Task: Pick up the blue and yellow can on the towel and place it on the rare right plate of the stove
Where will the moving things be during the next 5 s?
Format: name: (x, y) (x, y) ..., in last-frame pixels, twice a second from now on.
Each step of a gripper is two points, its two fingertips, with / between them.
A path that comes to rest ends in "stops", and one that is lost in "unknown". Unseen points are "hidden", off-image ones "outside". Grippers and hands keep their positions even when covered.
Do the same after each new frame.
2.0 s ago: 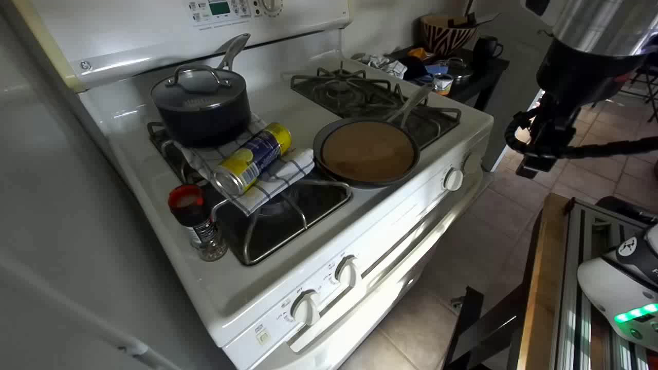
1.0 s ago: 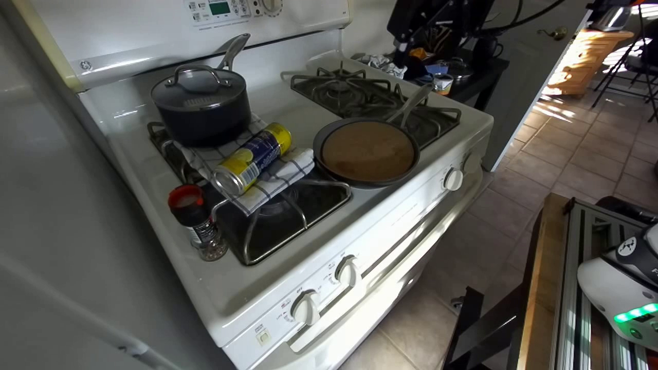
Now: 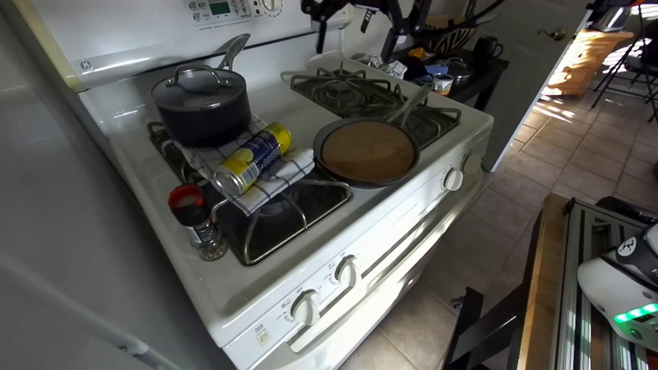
blue and yellow can: (252, 159) (252, 159) (252, 159) (252, 159) (252, 160) (253, 160) (253, 159) (249, 157) (245, 146) (239, 128) (270, 96)
gripper: (383, 59)/(323, 51) (314, 75)/(251, 65) (305, 96)/(243, 89) (266, 149)/(214, 133) (273, 159)/(235, 140) (280, 160)/(246, 143) (262, 172)/(230, 154) (261, 168)/(236, 154) (262, 165)/(241, 153) (253, 152)/(229, 139) (281, 103)/(254, 92)

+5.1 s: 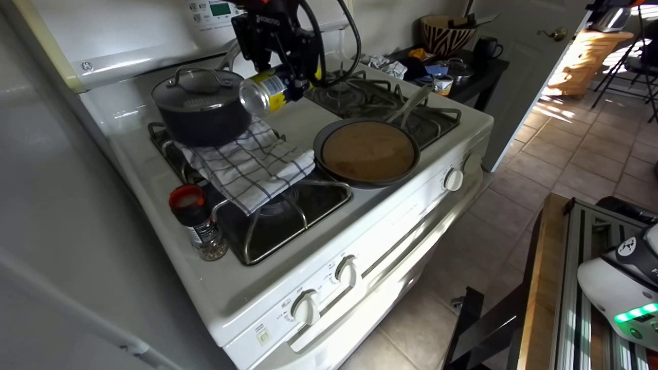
blue and yellow can: (283, 85) (326, 71) (341, 69) (358, 54) (359, 48) (352, 56) (336, 64) (334, 66) stops
gripper: (297, 97)/(271, 87) (343, 80)/(320, 74) (352, 79)/(329, 74) (376, 55)/(355, 55) (370, 47)/(350, 46) (365, 57)/(346, 57) (348, 67)/(329, 66) (342, 71)/(324, 70) (337, 72)/(319, 70) (348, 72)/(329, 72) (353, 72)/(330, 73)

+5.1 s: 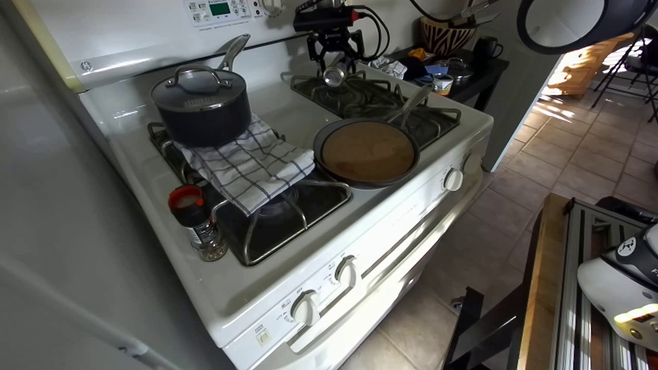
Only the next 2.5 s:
gripper: (354, 71)/(327, 73) (354, 69)/(325, 71) (352, 62)/(322, 64) (351, 60)/(321, 62) (349, 54)/(319, 55) (348, 29)/(316, 30)

